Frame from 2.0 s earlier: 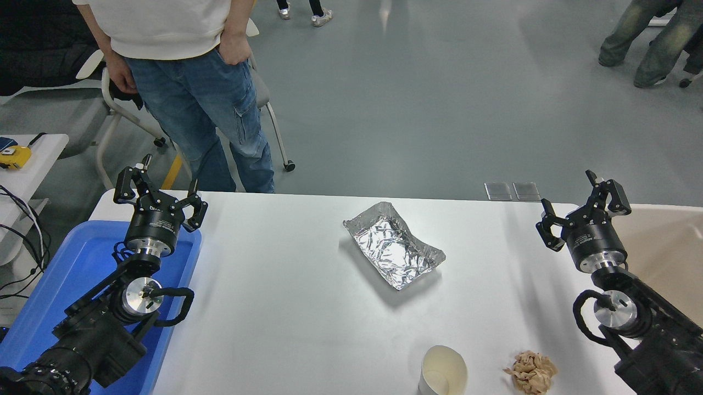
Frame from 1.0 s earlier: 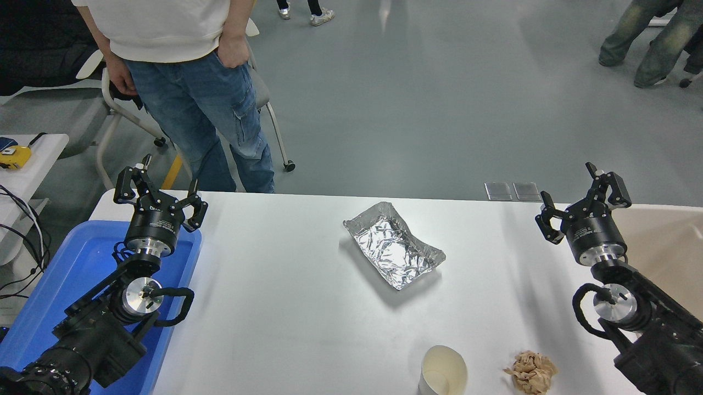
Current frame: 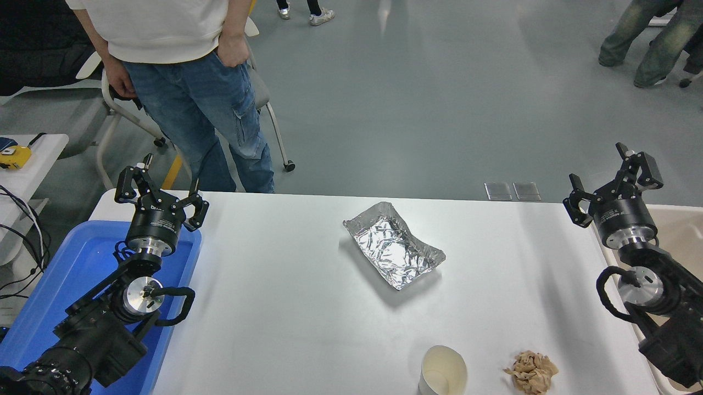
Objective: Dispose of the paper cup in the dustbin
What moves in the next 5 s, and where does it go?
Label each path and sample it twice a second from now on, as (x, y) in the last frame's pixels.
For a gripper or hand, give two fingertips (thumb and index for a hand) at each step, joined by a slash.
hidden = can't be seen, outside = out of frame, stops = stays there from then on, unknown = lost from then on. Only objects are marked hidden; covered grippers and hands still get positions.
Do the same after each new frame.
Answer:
white paper cup: (443, 373) (443, 373) (443, 373) (443, 373) (443, 373) (443, 373) (443, 373) (443, 373) (441, 372) (438, 365) (450, 328)
human hand on the left: (133, 91)/(129, 97) (133, 91)/(129, 97) (133, 91)/(129, 97) (133, 91)/(129, 97) (133, 91)/(129, 97) (133, 91)/(129, 97) (133, 91)/(129, 97) (133, 91)/(129, 97) (133, 91)/(129, 97) (112, 59)/(108, 67) (77, 8)/(74, 18)
robot's right gripper: (622, 142)/(578, 170) (593, 136)/(557, 170) (533, 122)/(519, 161) (461, 208)/(480, 227) (450, 292)/(485, 291) (442, 356)/(477, 346) (440, 373)/(475, 359) (434, 370)/(468, 356) (444, 363)/(444, 363) (444, 359)/(444, 359) (456, 320)/(456, 320)

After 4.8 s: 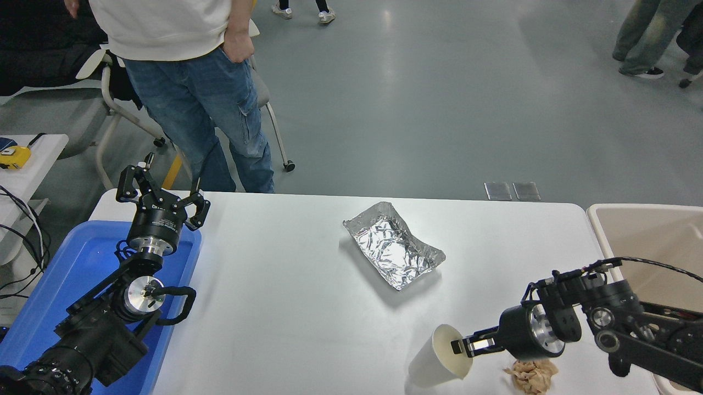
white paper cup: (439, 357) (468, 280) (516, 206) (550, 189) (590, 172) (656, 162) (697, 194) (702, 253) (702, 283) (702, 293) hidden
human hand on the left: (77, 8)/(74, 18) outside outside outside outside outside (17, 79)/(23, 97) (24, 114)/(39, 118) (24, 122)/(38, 125) (23, 120)/(37, 128) (23, 119)/(33, 130)
robot's right gripper: (448, 347)/(448, 347) (480, 264)/(480, 264) (529, 198)/(529, 198) (558, 185)/(558, 185) (612, 163)/(612, 163) (683, 159)/(683, 159) outside outside outside outside outside

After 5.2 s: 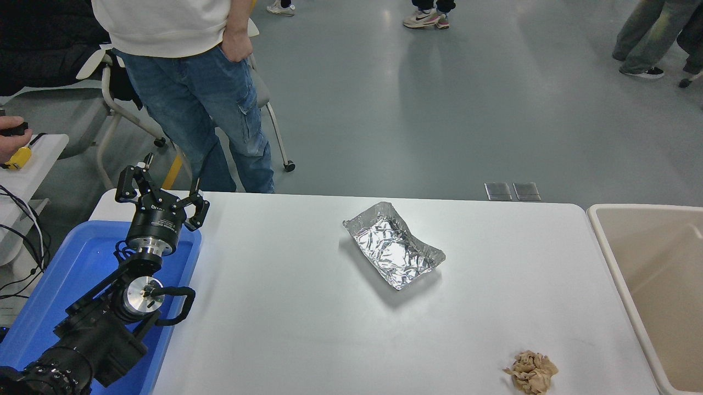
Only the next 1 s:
human hand on the left: (23, 120)/(31, 131) (23, 115)/(31, 124) (11, 87)/(25, 95)

